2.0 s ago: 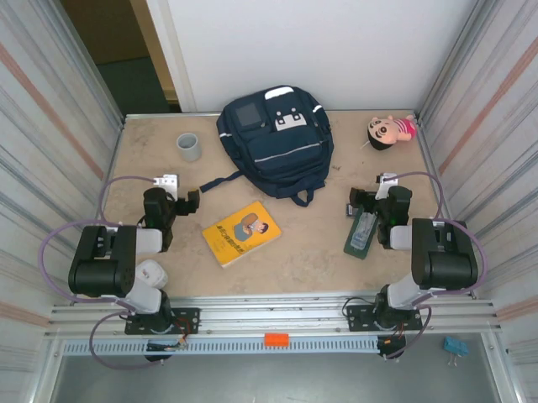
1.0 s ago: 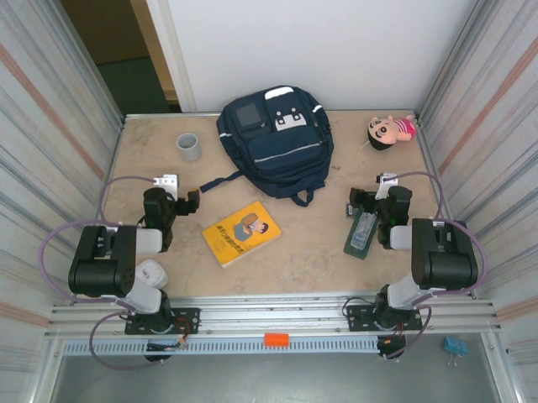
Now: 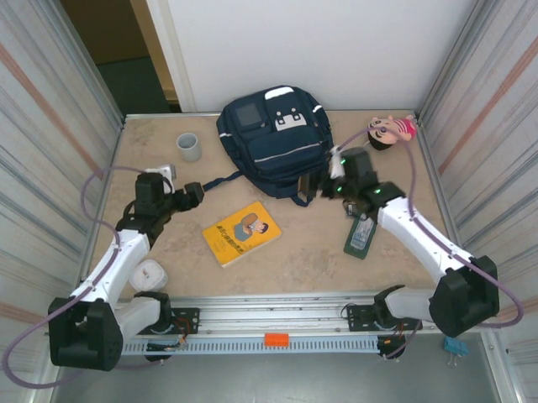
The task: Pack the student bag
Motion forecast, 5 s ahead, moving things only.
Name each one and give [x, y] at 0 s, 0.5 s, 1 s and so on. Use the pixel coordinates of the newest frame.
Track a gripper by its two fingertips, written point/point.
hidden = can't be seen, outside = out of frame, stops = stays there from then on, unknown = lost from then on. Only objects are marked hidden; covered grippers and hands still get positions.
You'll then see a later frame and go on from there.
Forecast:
navy blue backpack: [276, 142] [276, 142] [276, 142] [276, 142] [276, 142] [276, 142] [276, 141] [275, 160] [272, 186] [266, 190] [261, 194]
yellow book: [242, 233] [225, 233] [208, 233] [195, 233] stops
robot's left gripper: [177, 191]/[198, 186] [189, 212]/[208, 205] [187, 214]/[205, 207] [186, 203]/[207, 199] [242, 184]/[262, 199] [277, 158]/[293, 180] [280, 145]/[295, 163] [284, 166]/[285, 167] [264, 184]/[264, 185] [250, 182]/[251, 183] [249, 180]/[249, 181]
robot's right gripper: [306, 178]/[331, 179] [277, 231]/[293, 232] [242, 227]/[254, 227] [232, 217]/[244, 216] [304, 184]/[318, 188] [332, 199]/[346, 206] [330, 199]/[347, 206] [338, 204]/[354, 212] [334, 205]/[348, 206] [326, 208]/[337, 205] [318, 207]/[324, 206]

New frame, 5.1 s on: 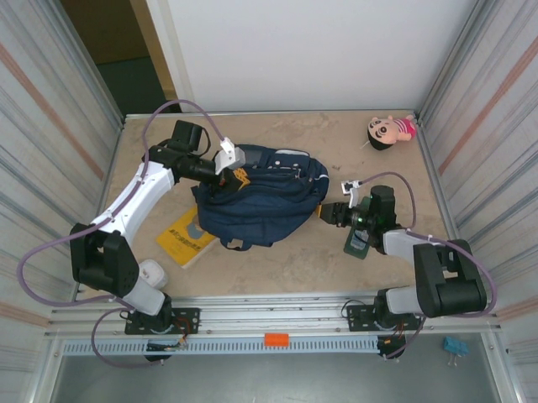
robot's left gripper: [249, 180]/[249, 181] [249, 180]/[249, 180] [247, 172]/[248, 172] [245, 175]/[245, 175] [243, 175]/[243, 176] stops
robot's right gripper: [317, 205]/[322, 205] [316, 204]/[317, 204] [317, 204]/[317, 204] [319, 204]/[327, 204] [311, 196]/[317, 194] [315, 196]/[322, 195] [315, 201]/[321, 200] [310, 200]/[315, 198] [309, 196]/[315, 194] stops

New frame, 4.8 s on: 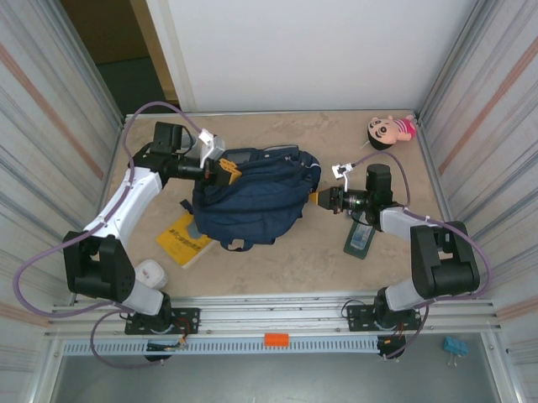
navy blue backpack: [254, 195] [254, 194] [257, 193] [262, 190] [267, 187] [272, 187] [269, 187] [268, 187] [269, 191] stops
robot's left gripper: [241, 173]/[241, 173] [242, 172]/[242, 172] [241, 168]/[241, 169] [247, 170]/[247, 170] [262, 172]/[263, 173] [272, 179]/[273, 179] [277, 185]/[278, 186] [278, 189]/[279, 189] [278, 196]/[279, 197] [273, 193]/[276, 197] [256, 196]/[271, 206]
robot's right gripper: [311, 194]/[311, 194] [306, 196]/[308, 194] [309, 196]/[309, 196] [298, 208]/[298, 208] [289, 216]/[290, 216] [285, 218]/[286, 218] [283, 217]/[284, 217] [282, 214]/[293, 218] [291, 202]/[303, 209] [294, 201]/[294, 201] [285, 196]/[286, 196]

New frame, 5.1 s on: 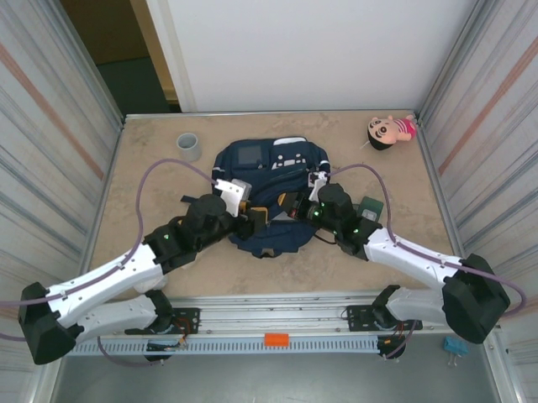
navy blue backpack: [270, 193] [270, 193] [270, 192] [270, 193] [270, 193] [270, 194] [273, 196] [278, 197] [282, 197] [282, 189] [282, 181]
robot's left gripper: [251, 203]/[266, 210] [255, 223]/[267, 226] [258, 229]/[273, 232] [258, 228]/[271, 230] [264, 228]/[265, 228] [264, 229]/[265, 229] [241, 229]/[242, 229] [250, 229]/[251, 229] [233, 211]/[233, 211] [228, 197]/[229, 197] [210, 188]/[227, 186]
robot's right gripper: [283, 194]/[283, 194] [277, 197]/[278, 197] [277, 196]/[277, 196] [276, 194]/[277, 195] [277, 198]/[278, 198] [279, 198]/[279, 198] [290, 187]/[290, 187] [281, 207]/[283, 208] [295, 168]/[296, 169] [291, 167]/[292, 167] [291, 159]/[292, 159]

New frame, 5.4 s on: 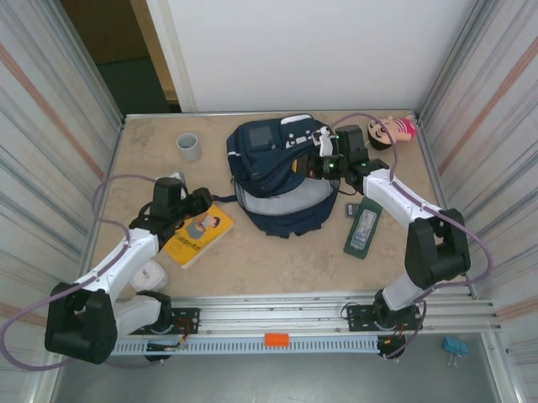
navy blue backpack: [282, 175] [283, 169] [284, 164] stops
yellow book: [195, 233] [195, 233] [195, 233] [195, 233] [206, 237] [217, 241] [220, 241] [225, 241] [230, 241] [233, 232] [234, 209]
robot's left gripper: [189, 200]/[207, 193] [184, 227]/[196, 216] [187, 239]/[199, 227] [159, 227]/[177, 210] [177, 221]/[194, 208] [184, 232]/[200, 220] [205, 242]/[220, 233] [209, 259]/[222, 249] [214, 259]/[225, 250] [228, 248]/[233, 245] [227, 230]/[230, 229]
robot's right gripper: [295, 162]/[296, 162] [299, 180]/[313, 185] [306, 201]/[322, 204] [261, 212]/[277, 210] [252, 211]/[267, 209] [242, 221]/[257, 219] [240, 244]/[255, 244] [255, 245]/[269, 245] [255, 246]/[257, 246] [251, 246]/[256, 246] [267, 219]/[277, 219]

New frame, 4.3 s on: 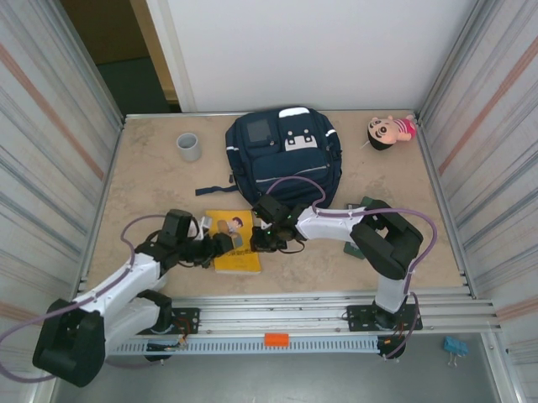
navy blue backpack: [284, 163] [284, 163] [284, 163] [284, 163] [284, 163] [284, 163] [284, 163] [284, 163] [282, 164] [279, 166] [272, 184]
yellow book: [233, 241] [233, 218] [234, 194] [237, 178] [241, 172] [254, 175] [292, 175] [341, 172] [351, 178] [355, 185] [357, 200]
robot's left gripper: [227, 254]/[237, 247] [224, 251]/[227, 249] [232, 206]/[234, 206] [239, 191]/[240, 190] [242, 186]/[243, 184] [253, 189]/[253, 187] [241, 195]/[250, 185] [258, 172]/[276, 189] [278, 168]/[289, 185] [281, 175]/[281, 175] [271, 170]/[271, 171]
robot's right gripper: [253, 246]/[255, 246] [255, 239]/[265, 240] [282, 193]/[295, 191] [275, 205]/[285, 210] [263, 204]/[271, 214] [258, 193]/[260, 200] [297, 190]/[297, 193] [356, 182]/[358, 184] [349, 194]/[351, 196] [359, 201]/[361, 203] [364, 216]/[366, 218]

